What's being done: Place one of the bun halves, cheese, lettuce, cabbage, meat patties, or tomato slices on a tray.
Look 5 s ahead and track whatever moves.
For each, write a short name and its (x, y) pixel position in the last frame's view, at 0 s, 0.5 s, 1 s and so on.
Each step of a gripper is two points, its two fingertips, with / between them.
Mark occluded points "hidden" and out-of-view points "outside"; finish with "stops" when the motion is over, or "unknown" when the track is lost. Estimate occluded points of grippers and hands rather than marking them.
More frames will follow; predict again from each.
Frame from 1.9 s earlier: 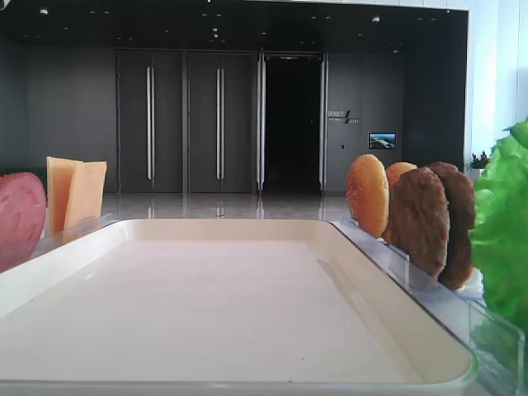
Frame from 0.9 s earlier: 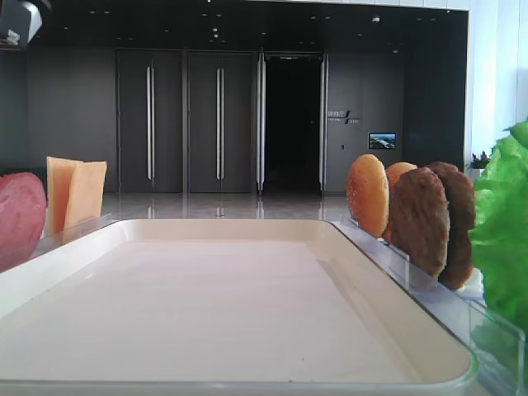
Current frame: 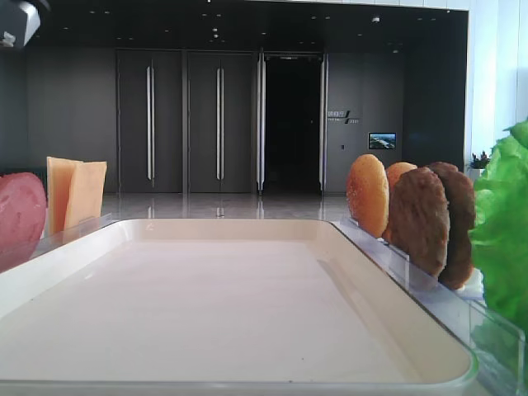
toasted bun half: hidden hidden (1, 158) (4, 143) (41, 117) (143, 71) (146, 69) (161, 116) (177, 163) (191, 209) (183, 224)
black robot gripper: outside outside outside outside (24, 47)/(14, 55) (132, 4)/(92, 18) outside outside outside (158, 151)/(123, 179) (150, 164)/(111, 192)

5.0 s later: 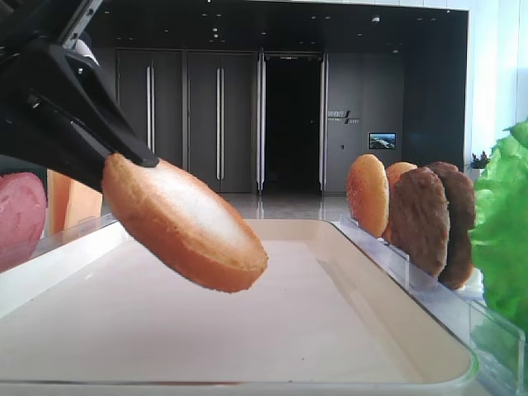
toasted bun half: (184, 223) (172, 239) (174, 251) (176, 262) (176, 267) (179, 270) (202, 278) (211, 280) (206, 285) (198, 293) (191, 302)
black robot gripper: (151, 163)/(112, 191) (142, 177)/(102, 205) (145, 188)/(107, 216) (148, 198)/(111, 226) (149, 204)/(112, 232) (152, 208)/(116, 236) (170, 218)/(137, 248) (177, 219)/(144, 250) (173, 221)/(137, 253) (166, 227)/(122, 267) (160, 233)/(106, 285)

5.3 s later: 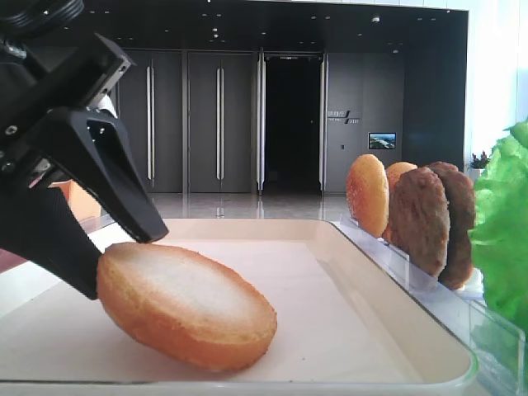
toasted bun half: (186, 306) (184, 317) (181, 327) (179, 333) stops
black robot gripper: (156, 236)/(97, 295) (129, 188)/(78, 235) (101, 141)/(59, 175) (86, 114)/(49, 142) outside outside outside outside outside outside outside

